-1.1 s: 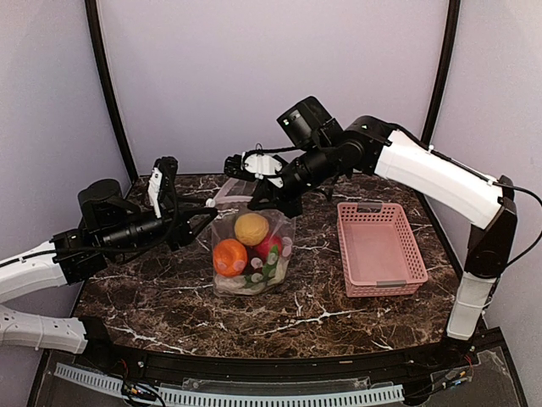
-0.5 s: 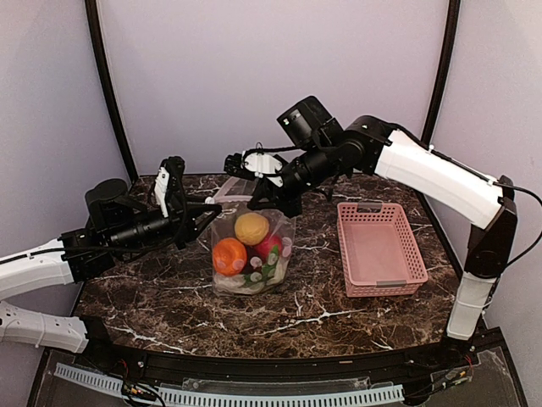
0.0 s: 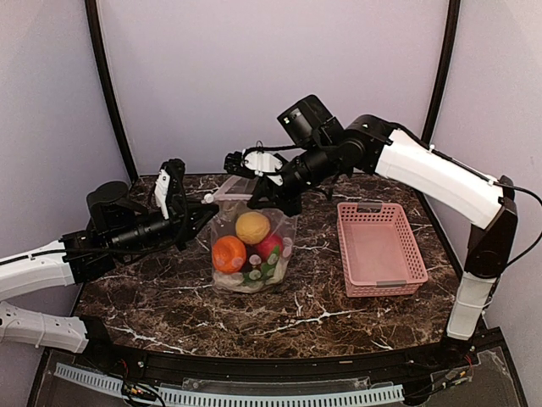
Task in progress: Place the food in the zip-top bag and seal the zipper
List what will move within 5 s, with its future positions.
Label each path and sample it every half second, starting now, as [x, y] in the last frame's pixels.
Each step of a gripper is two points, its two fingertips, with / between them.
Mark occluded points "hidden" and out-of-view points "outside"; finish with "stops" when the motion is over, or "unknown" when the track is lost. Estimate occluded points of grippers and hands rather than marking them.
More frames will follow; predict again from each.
orange fruit: [229, 254] [228, 255] [228, 255] [226, 254] [232, 247] [228, 251] [223, 257] [221, 260] stops
yellow fruit: [252, 228] [252, 228] [252, 228] [252, 227] [270, 231] [267, 240] [263, 249] [261, 251] [261, 253] stops
red apple: [269, 247] [268, 246] [268, 246] [268, 244] [279, 235] [275, 243] [270, 251] hidden hidden hidden [268, 255]
robot's left gripper: [215, 205]/[218, 208] [212, 202]/[214, 205] [212, 202]/[213, 203] [209, 199]/[211, 201] [201, 197]/[201, 198] [207, 199]/[208, 200] [208, 203]/[208, 203] [207, 203]/[207, 204] [210, 205]/[211, 206] stops
robot's right gripper: [250, 206]/[251, 204] [306, 175]/[310, 155] [314, 191]/[314, 176] [302, 184]/[301, 183] [317, 174]/[316, 174] [313, 169]/[311, 157] [240, 187]/[237, 165] [208, 205]/[206, 184] [206, 205]/[205, 190] [206, 203]/[205, 193] [206, 203]/[205, 198]

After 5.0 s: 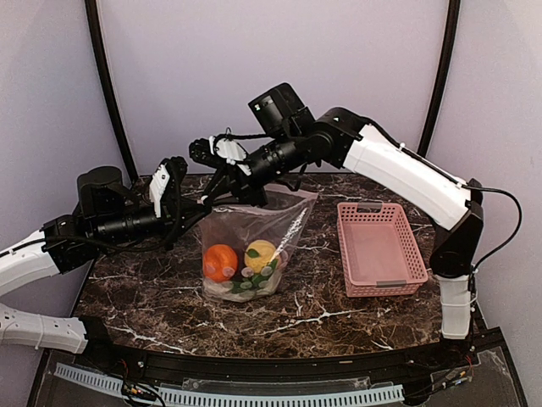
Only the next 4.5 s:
clear zip-top bag: [252, 240] [252, 241] [248, 241] [243, 242] [242, 242] [243, 242] [259, 229] [260, 198] [261, 223] [263, 259]
orange fruit: [220, 263] [219, 264] [217, 263] [214, 262] [213, 262] [213, 264] [233, 250] [234, 211] [237, 234] [236, 258]
yellow fruit: [261, 256] [261, 257] [259, 258] [256, 257] [255, 256] [256, 257] [273, 240] [269, 210] [272, 232] [273, 266]
red apple: [268, 255] [266, 255] [264, 253] [262, 250] [261, 250] [261, 250] [279, 241] [275, 204] [274, 212] [283, 243]
robot's left gripper: [210, 208]/[210, 209] [209, 208]/[210, 209] [200, 208]/[201, 209] [197, 206]/[197, 207] [196, 206]/[197, 207] [196, 207]/[197, 208] [209, 200]/[210, 201] [225, 165]/[226, 165] [198, 206]/[207, 216] [155, 176]/[179, 189]
robot's right gripper: [206, 205]/[205, 198] [207, 204]/[206, 202] [218, 203]/[217, 200] [259, 197]/[259, 194] [291, 196]/[291, 193] [301, 197]/[301, 194] [308, 185]/[309, 183] [308, 160]/[309, 158] [311, 220]/[310, 209] [350, 181]/[359, 156]

